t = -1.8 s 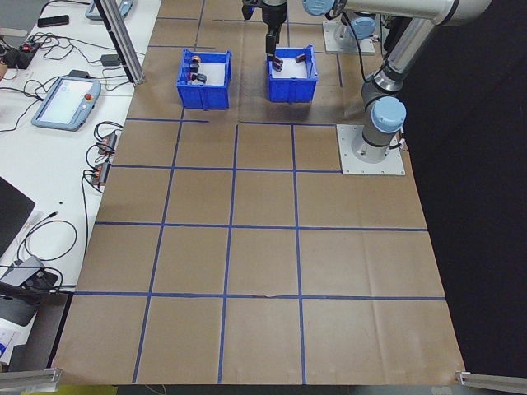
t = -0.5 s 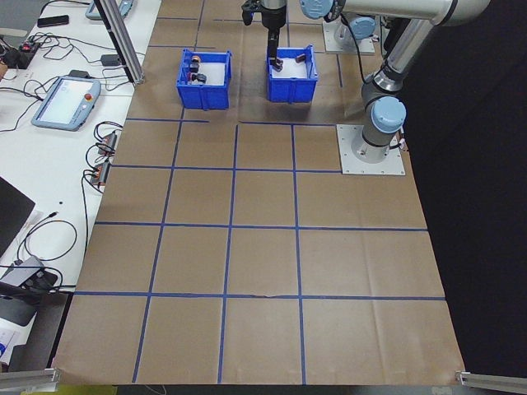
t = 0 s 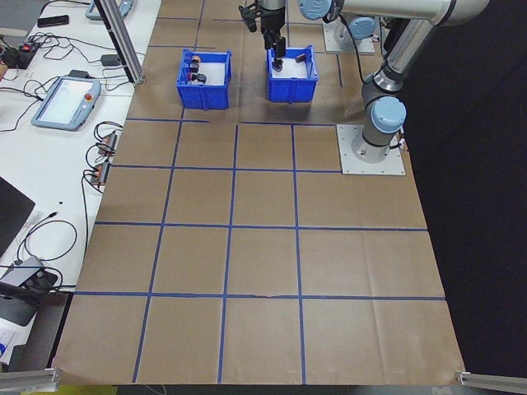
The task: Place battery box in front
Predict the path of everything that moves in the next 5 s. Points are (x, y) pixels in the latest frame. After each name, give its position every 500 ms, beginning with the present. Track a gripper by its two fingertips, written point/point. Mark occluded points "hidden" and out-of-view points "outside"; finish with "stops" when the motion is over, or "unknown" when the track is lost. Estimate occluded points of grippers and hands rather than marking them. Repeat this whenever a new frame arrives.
blue bin with dark cylindrical batteries: (292, 74) (292, 74) (292, 74) (292, 74) (292, 74) (292, 74) (292, 73) (291, 72) (289, 71) (267, 72) (245, 74)
blue bin with push buttons: (204, 79) (204, 79) (204, 79) (204, 79) (204, 79) (204, 79) (202, 76) (199, 70) (195, 63) (204, 44) (212, 25)
left gripper: outside outside outside (204, 20)/(226, 24) (211, 42)/(231, 44) (218, 64)/(237, 65) (219, 68)/(235, 68) (213, 55)/(226, 56) (207, 42)/(217, 44) outside outside
right gripper: (279, 60)/(270, 52) (288, 59)/(281, 52) (297, 58)/(292, 51) (306, 57)/(303, 51) (305, 59)/(302, 53) (304, 61)/(301, 56) (303, 62)/(300, 57) (302, 61)/(299, 56) (300, 60)/(296, 56) (277, 61)/(273, 57) (253, 62)/(249, 57)

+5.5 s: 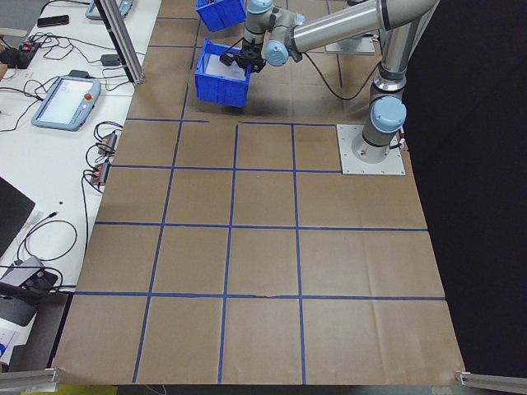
blue bin with dark cylindrical batteries: (223, 75) (206, 66) (200, 65) (201, 68) stops
blue bin with push buttons: (221, 6) (228, 5) (238, 7) (251, 13) (263, 18) (266, 33) (268, 50) (270, 61) (271, 65) stops
right gripper: (230, 63)/(226, 58) (213, 55)/(209, 50) (209, 51)/(205, 45) (213, 49)/(209, 43) (217, 47)/(214, 41) (235, 51)/(233, 44) (255, 55)/(255, 48) (270, 58)/(270, 52) (276, 60)/(277, 53) stops

